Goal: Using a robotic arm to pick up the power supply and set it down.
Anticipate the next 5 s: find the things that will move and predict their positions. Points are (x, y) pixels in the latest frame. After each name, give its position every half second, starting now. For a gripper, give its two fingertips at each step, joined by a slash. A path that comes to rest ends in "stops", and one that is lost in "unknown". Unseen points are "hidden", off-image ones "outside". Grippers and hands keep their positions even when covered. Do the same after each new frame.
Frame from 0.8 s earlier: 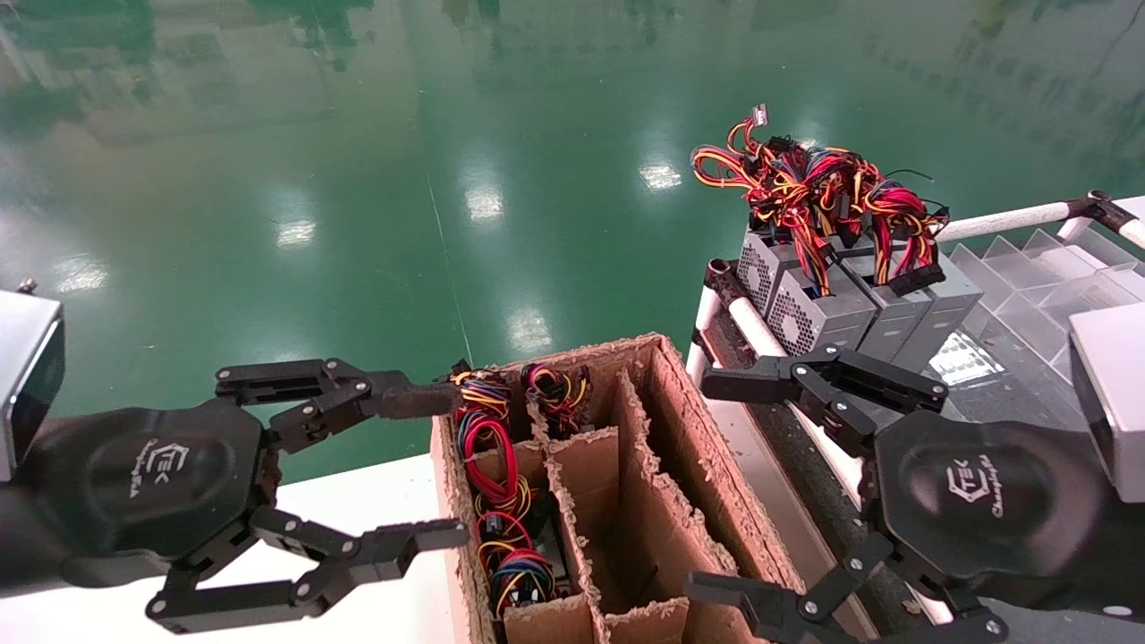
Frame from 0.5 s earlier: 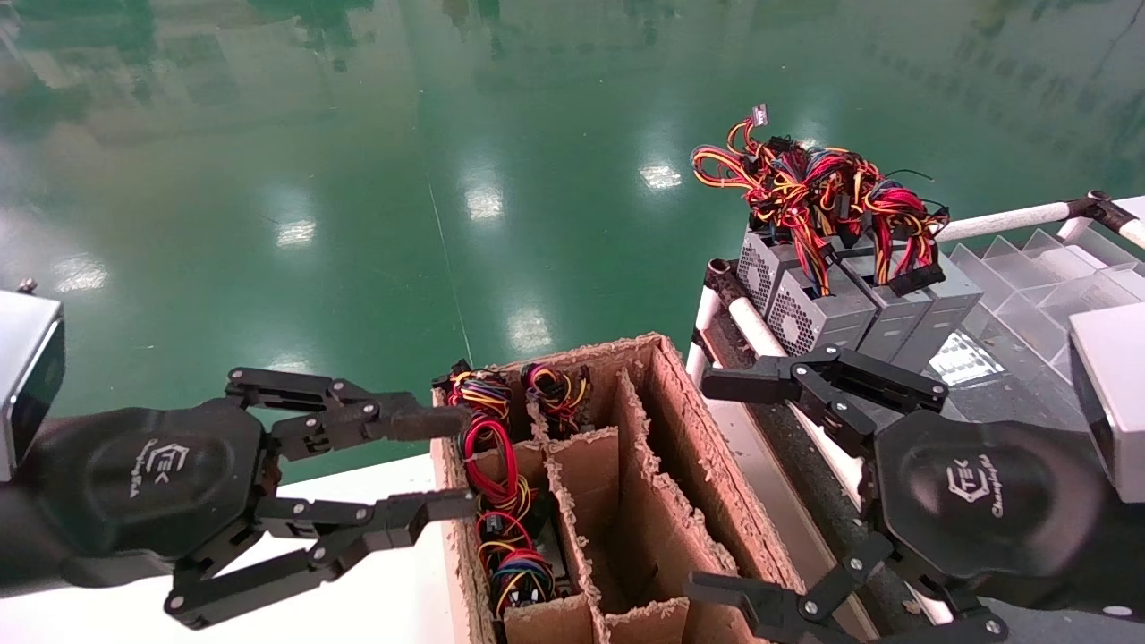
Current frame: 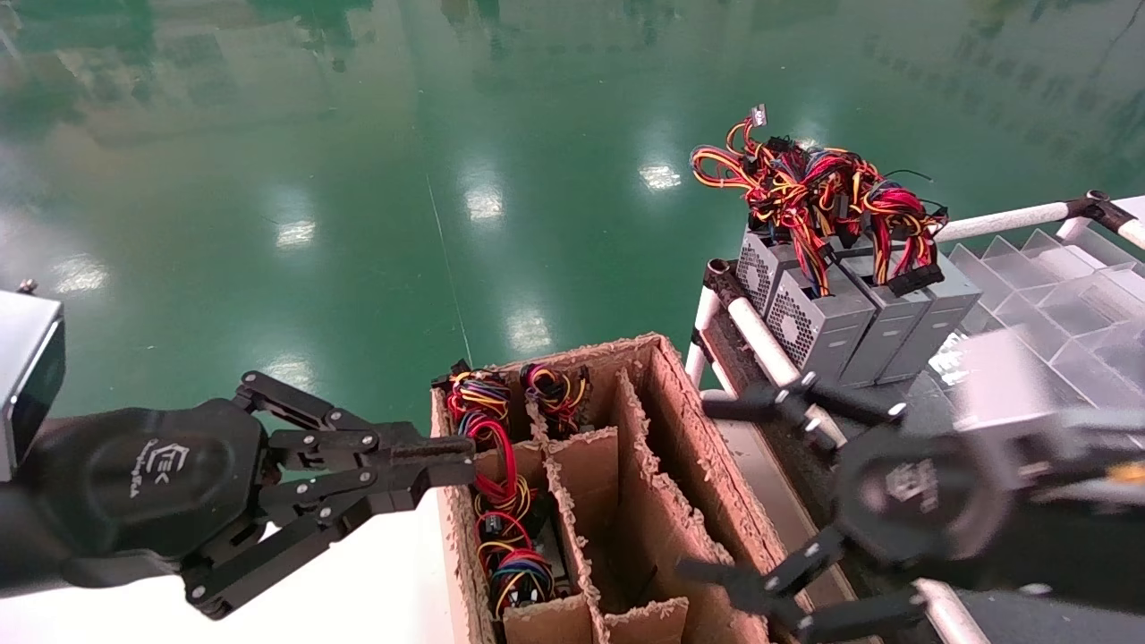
gray power supply with colored cables: (535, 598) (535, 598) (535, 598) (535, 598) (535, 600) (535, 606) (535, 598) (640, 510) (771, 402) (902, 295) (925, 353)
robot's left gripper: (474, 480)/(474, 444) (475, 469)/(475, 455) (473, 490)/(473, 436) (457, 536)/(459, 401) (438, 569)/(443, 380) stops
robot's right gripper: (673, 579)/(689, 450) (600, 642)/(613, 529) (544, 628)/(559, 524) (532, 616)/(542, 516) (514, 598)/(526, 515) (508, 591)/(514, 543) (510, 575)/(512, 560) (525, 471)/(527, 461) (663, 250)/(668, 239) (904, 189)/(910, 180) (988, 258)/(994, 250)

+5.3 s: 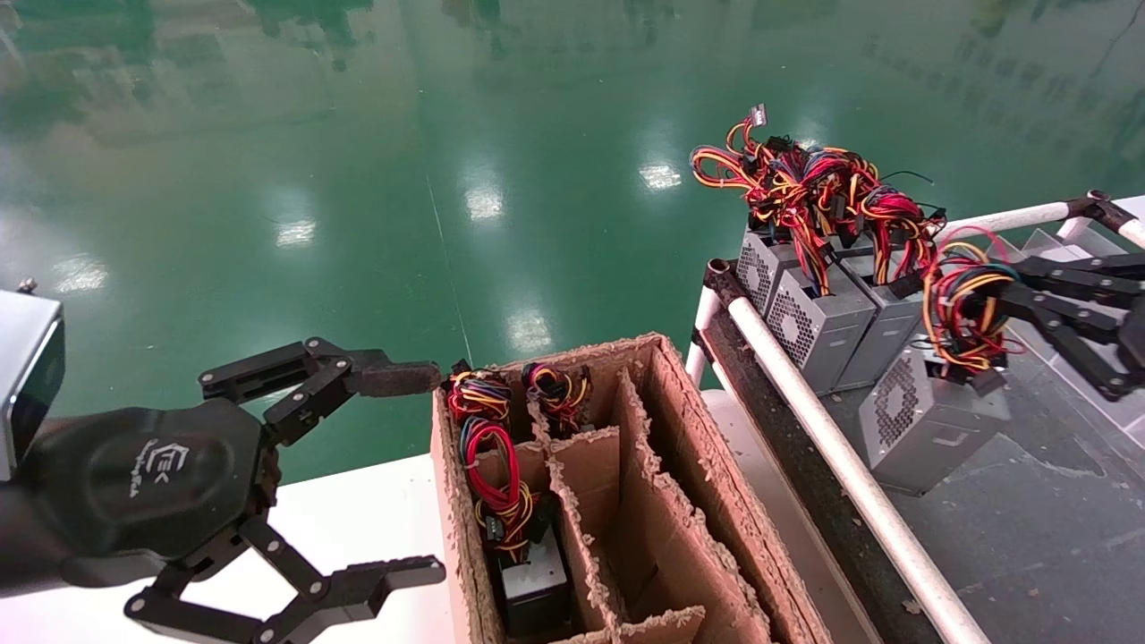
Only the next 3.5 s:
gray power supply with colored cables: (939, 388) (901, 372) (862, 356) (858, 364) stops
robot's right gripper: (963, 285)/(968, 278) (883, 274)/(887, 267) (850, 265)/(855, 259) (852, 288)/(862, 273) (870, 300)/(896, 263) (896, 240)/(943, 188) (856, 268)/(901, 200) (802, 329)/(837, 244)

